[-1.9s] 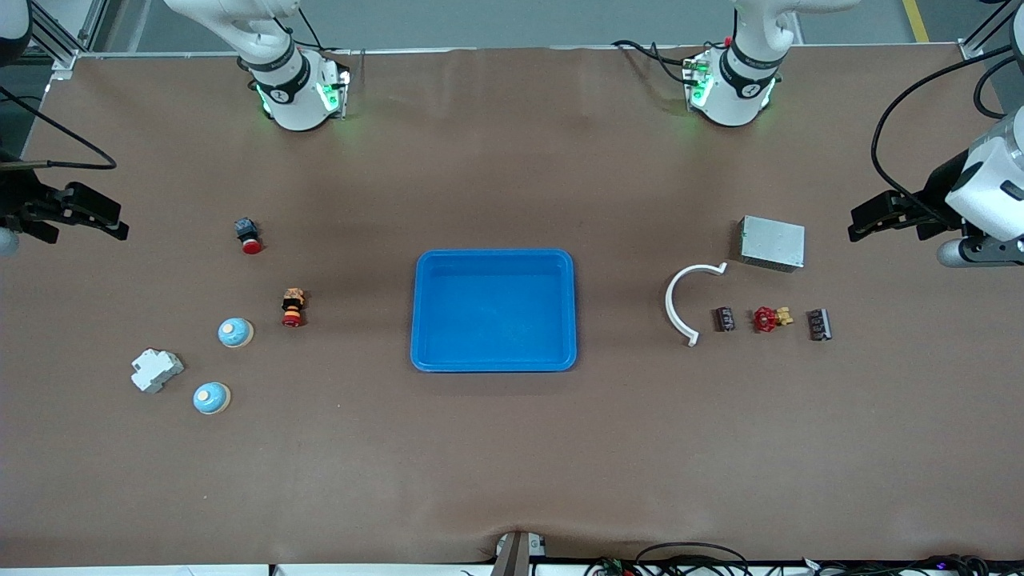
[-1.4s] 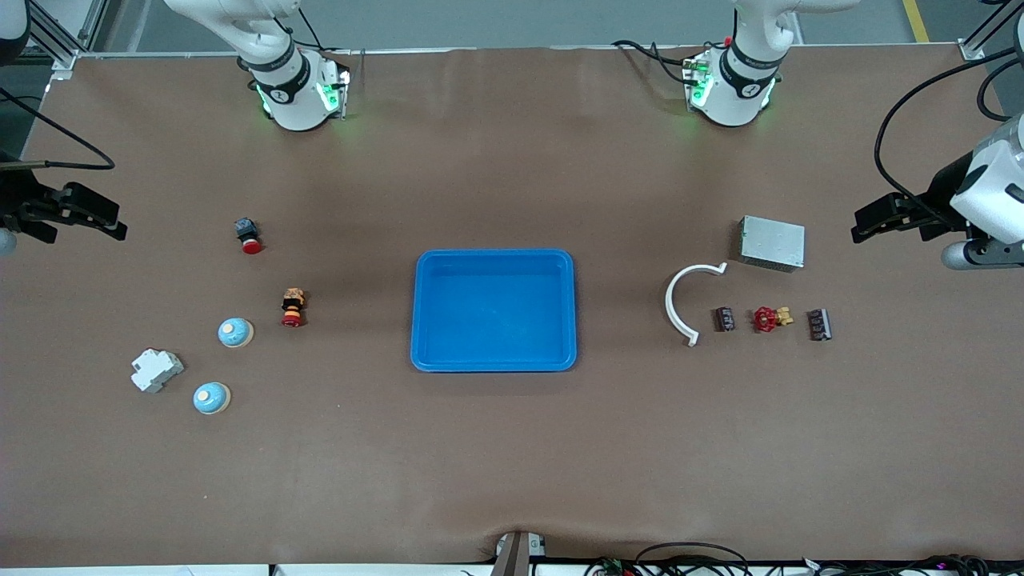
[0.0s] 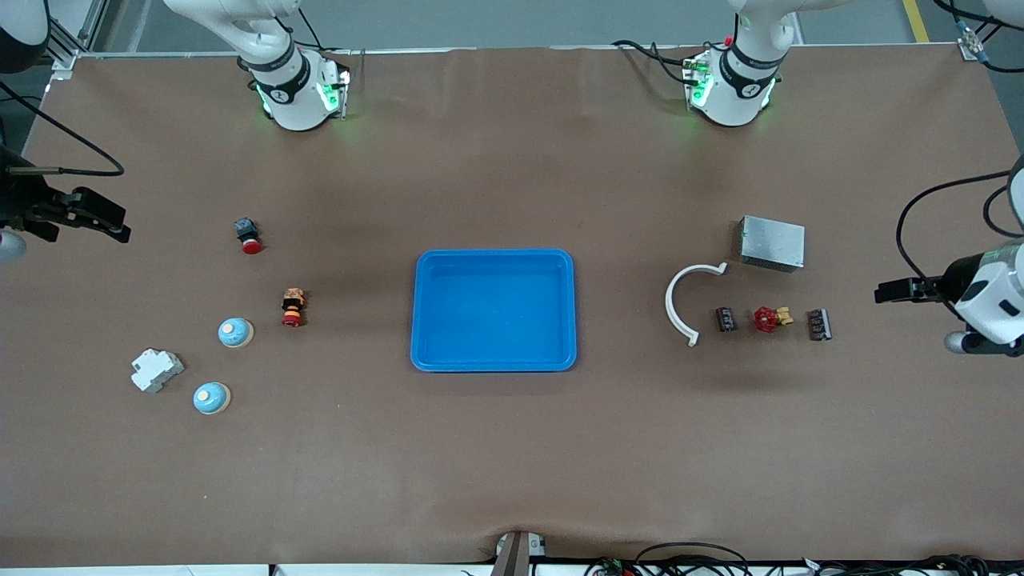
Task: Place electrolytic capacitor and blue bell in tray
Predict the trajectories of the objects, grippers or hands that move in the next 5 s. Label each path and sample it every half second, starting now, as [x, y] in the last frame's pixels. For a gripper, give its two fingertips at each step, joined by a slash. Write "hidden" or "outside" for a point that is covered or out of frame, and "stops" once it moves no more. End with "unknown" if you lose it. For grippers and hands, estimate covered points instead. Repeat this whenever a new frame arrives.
black electrolytic capacitor: [819, 325] [819, 325] [819, 325] [819, 325] [819, 325] [819, 325] [824, 324] [833, 323] [840, 316] [753, 285] [688, 261]
robot's left gripper: [878, 298]/[933, 297] [846, 326]/[895, 325] [838, 330]/[883, 328] [829, 336]/[871, 330] [803, 336]/[843, 327] [800, 330]/[839, 322] [808, 329]/[833, 324] [818, 328]/[830, 325] [845, 320]/[859, 317] [819, 289]/[835, 282] [645, 266]/[658, 256]
robot's right gripper: [60, 236]/[126, 237] [62, 236]/[127, 237] [61, 239]/[126, 240] [61, 240]/[127, 240] [59, 240]/[125, 241] [58, 240]/[123, 241] [83, 246]/[144, 247] [100, 256]/[158, 256] [116, 280]/[170, 283] [133, 309]/[181, 314] [151, 341]/[197, 346]

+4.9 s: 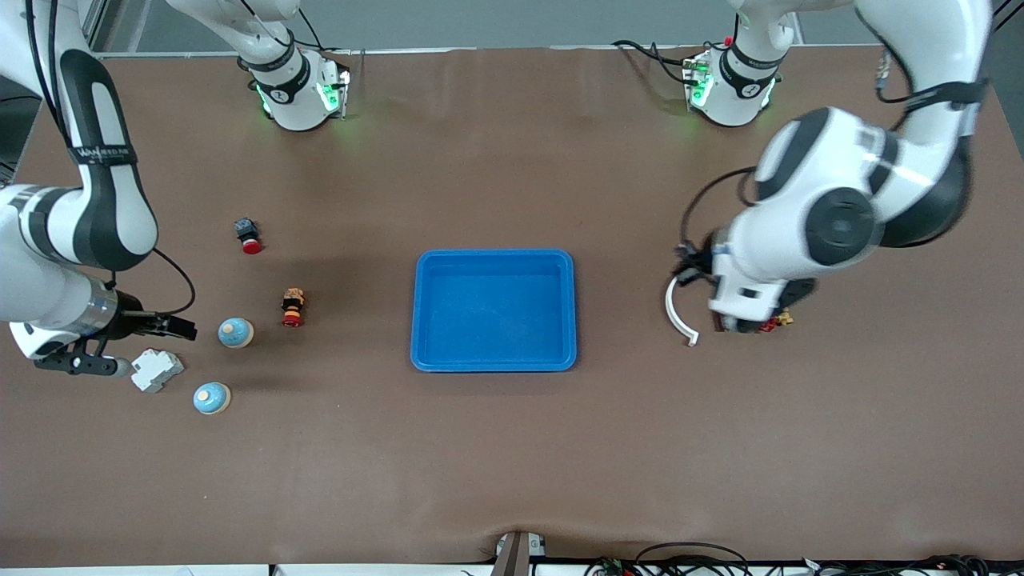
black electrolytic capacitor: [688, 261] hidden hidden hidden hidden hidden hidden [549, 274] stops
blue bell: [211, 398] [211, 398] [211, 398] [211, 398] [211, 398] [214, 395] [220, 389] [254, 361] [329, 315] [402, 285] [442, 281]
robot's left gripper: [682, 267]/[696, 258] [567, 267]/[579, 257] [543, 272]/[552, 262] [546, 277]/[555, 268] [544, 279]/[553, 270] [534, 290]/[556, 268] [578, 296]/[617, 268] [704, 274]/[759, 259] [740, 284]/[791, 279] [708, 294]/[752, 292] [708, 313]/[749, 309]
robot's right gripper: [146, 331]/[192, 336] [169, 366]/[212, 370] [173, 392]/[216, 395] [181, 401]/[223, 403] [182, 401]/[224, 403] [193, 403]/[221, 402] [206, 401]/[235, 400] [222, 367]/[252, 370] [306, 312]/[336, 320] [396, 273]/[423, 283] [440, 275]/[464, 286]

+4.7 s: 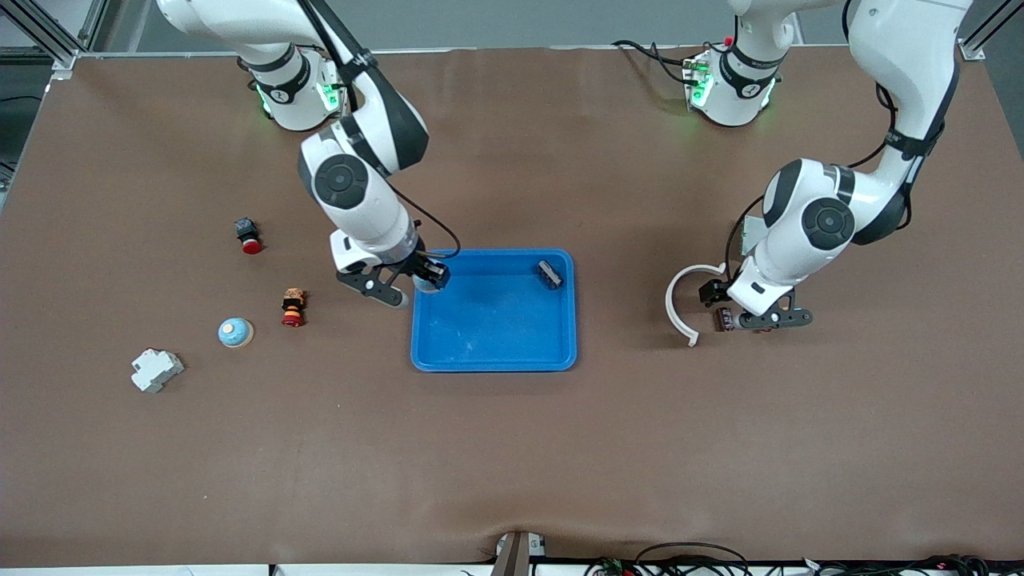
short dark electrolytic capacitor: [725, 318] [725, 318] [725, 318] [725, 318] [697, 317] [650, 315] [604, 313] [576, 317] [552, 323] [529, 328] [526, 330]
blue bell: [430, 277] [453, 285] [462, 289] stops
robot's left gripper: [709, 304]/[751, 301] [704, 319]/[744, 315] [702, 321]/[742, 318] [713, 322]/[728, 321] [722, 325]/[737, 323] [718, 305]/[735, 300] [619, 310]/[634, 301] [545, 318]/[558, 309] [530, 329]/[542, 320] stops
robot's right gripper: [413, 272]/[439, 283] [448, 279]/[472, 291] [448, 285]/[471, 296] [448, 286]/[472, 297] [445, 285]/[479, 302] [398, 269]/[443, 283] [228, 323]/[277, 324] [195, 353]/[241, 354] [182, 359]/[226, 356] [194, 348]/[236, 344] [204, 342]/[245, 338]

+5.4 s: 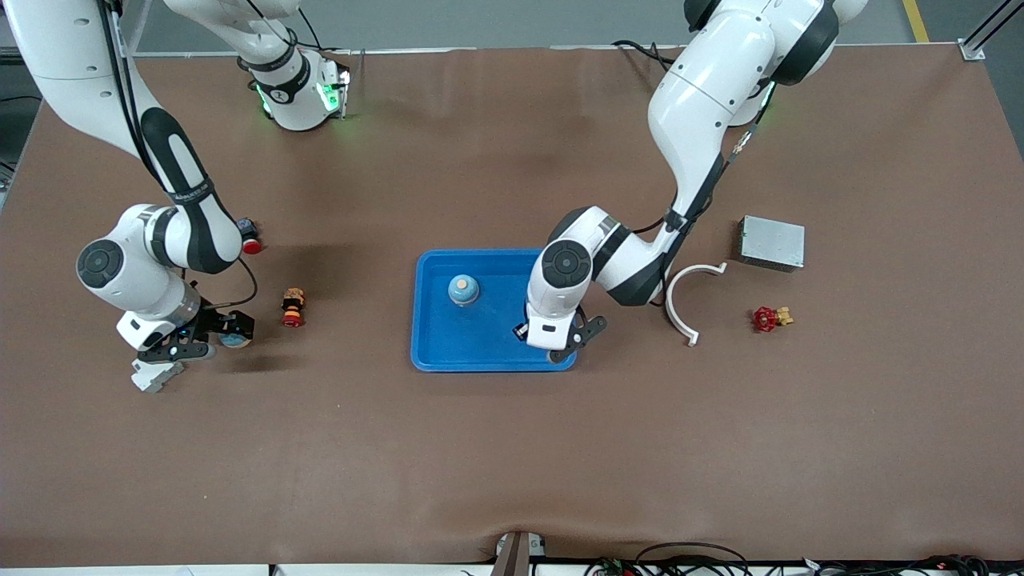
blue bell: [235, 333] [235, 333] [235, 333] [236, 332] [274, 328] [350, 317] [414, 330] [444, 349] [448, 350] [460, 337] [461, 333]
robot's left gripper: [532, 332]/[544, 324] [531, 331]/[542, 322] [522, 335]/[546, 317] [517, 336]/[550, 312] [531, 327]/[565, 301] [586, 299]/[629, 279] [675, 260]/[726, 250] [748, 231]/[799, 229] [756, 228]/[805, 228] [754, 230]/[802, 230] [750, 230]/[797, 231]
robot's right gripper: [207, 339]/[248, 335] [209, 336]/[250, 332] [218, 336]/[246, 333] [221, 335]/[248, 332] [244, 330]/[273, 331] [341, 310]/[370, 317] [399, 323]/[426, 334] [430, 344]/[456, 356] [432, 344]/[457, 356] [446, 331]/[470, 343] [450, 322]/[475, 334]

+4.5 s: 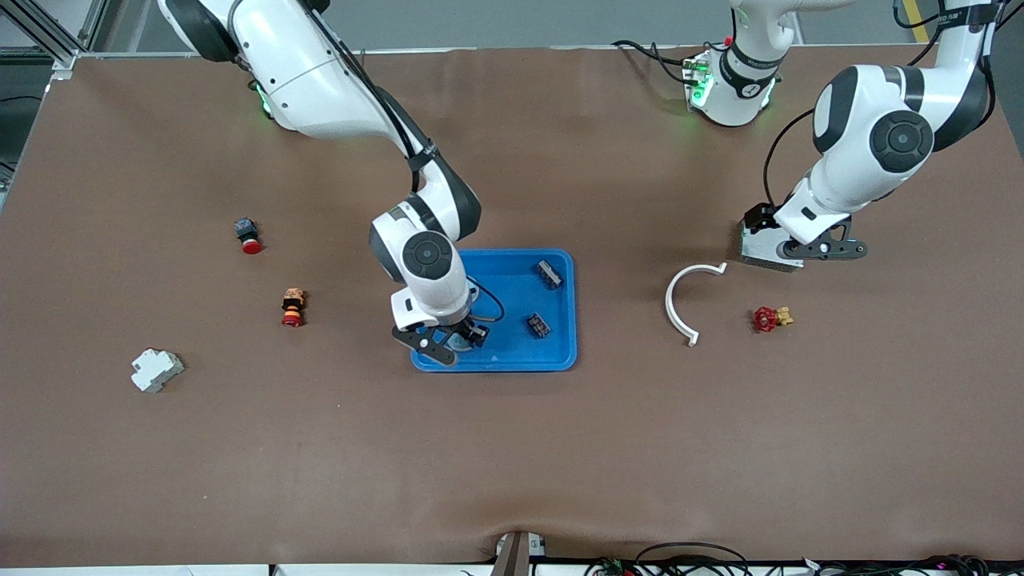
robot's left gripper: [754, 230]/[802, 230] [750, 231]/[796, 231] [748, 230]/[794, 230] [754, 231]/[801, 230] [776, 226]/[827, 225] [810, 236]/[869, 234] [846, 232]/[913, 231] [859, 221]/[929, 219] [895, 202]/[967, 196] [885, 197]/[955, 193] [886, 197]/[956, 193]
robot's right gripper: [447, 330]/[471, 342] [450, 322]/[474, 334] [450, 322]/[474, 334] [449, 322]/[473, 334] [449, 322]/[473, 334] [446, 318]/[476, 333] [443, 313]/[479, 331] [409, 304]/[450, 318] [282, 323]/[332, 330] [190, 324]/[245, 327] [96, 304]/[156, 303]

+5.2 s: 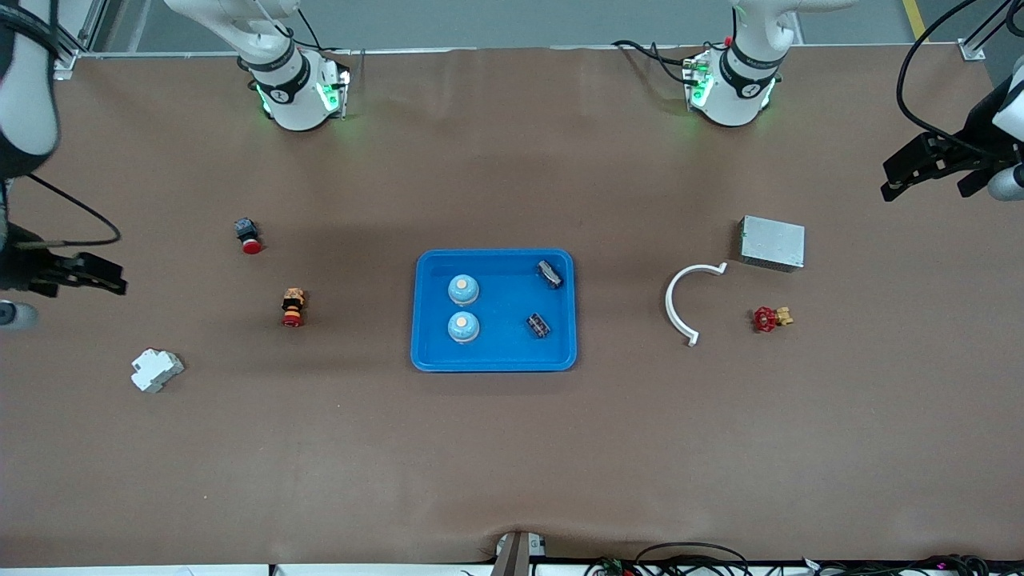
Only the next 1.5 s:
robot's right gripper: [59, 291]/[122, 289] [35, 270]/[99, 268] [31, 263]/[94, 261] [41, 257]/[102, 258]

